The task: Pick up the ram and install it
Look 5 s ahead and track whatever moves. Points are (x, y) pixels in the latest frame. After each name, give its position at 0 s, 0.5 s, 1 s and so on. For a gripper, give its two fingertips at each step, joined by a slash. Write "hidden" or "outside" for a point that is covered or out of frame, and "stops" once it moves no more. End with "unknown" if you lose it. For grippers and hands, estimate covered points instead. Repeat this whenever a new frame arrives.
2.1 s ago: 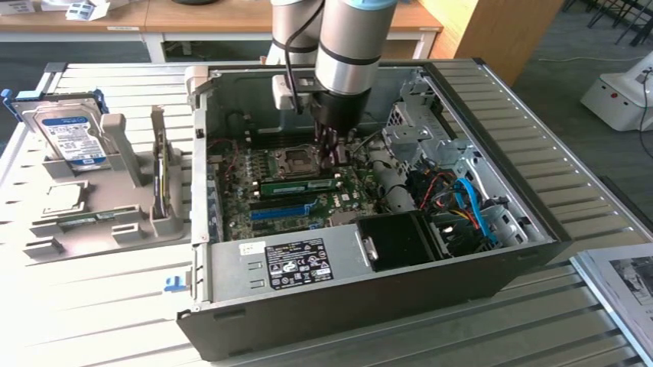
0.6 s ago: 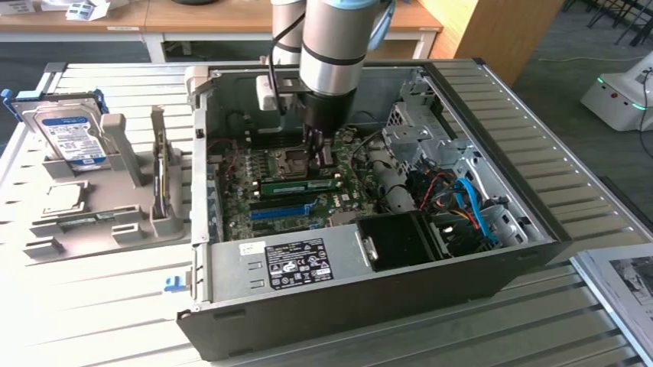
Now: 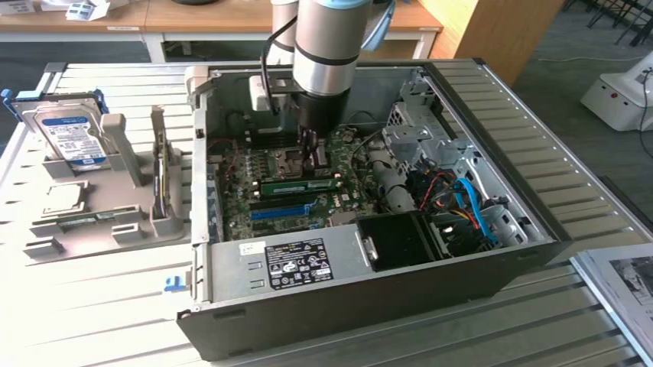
robot gripper: (305, 174)/(309, 168) (301, 174)/(306, 168) (299, 175)/(304, 169) (297, 175)/(301, 169) (296, 176)/(300, 170) (294, 176)/(299, 170) stops

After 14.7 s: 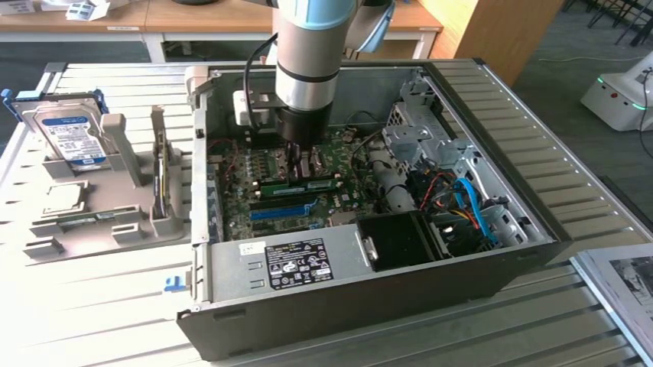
robot gripper: (292, 186)/(297, 179) (292, 186)/(297, 179) (292, 185)/(297, 179) (292, 183)/(297, 177) (292, 181)/(297, 174) (292, 178)/(297, 172) (292, 176)/(297, 170) (292, 173)/(297, 167) (292, 170)/(297, 164) (292, 166)/(297, 160) (292, 163)/(298, 156)

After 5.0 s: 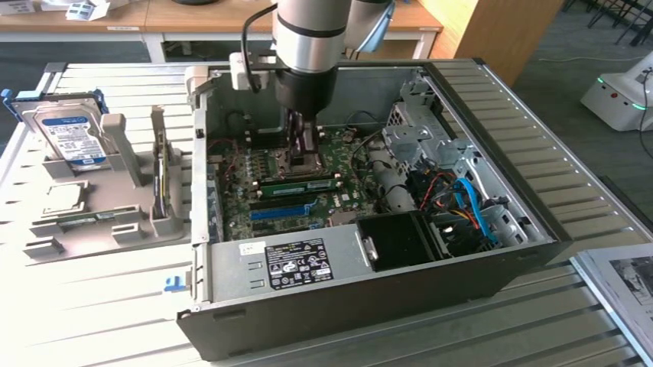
robot gripper: (292, 163)/(298, 156) (292, 160)/(298, 152) (292, 156)/(298, 148) (292, 153)/(298, 145) (292, 150)/(298, 141) (291, 147)/(298, 138) (291, 145)/(298, 136) stops

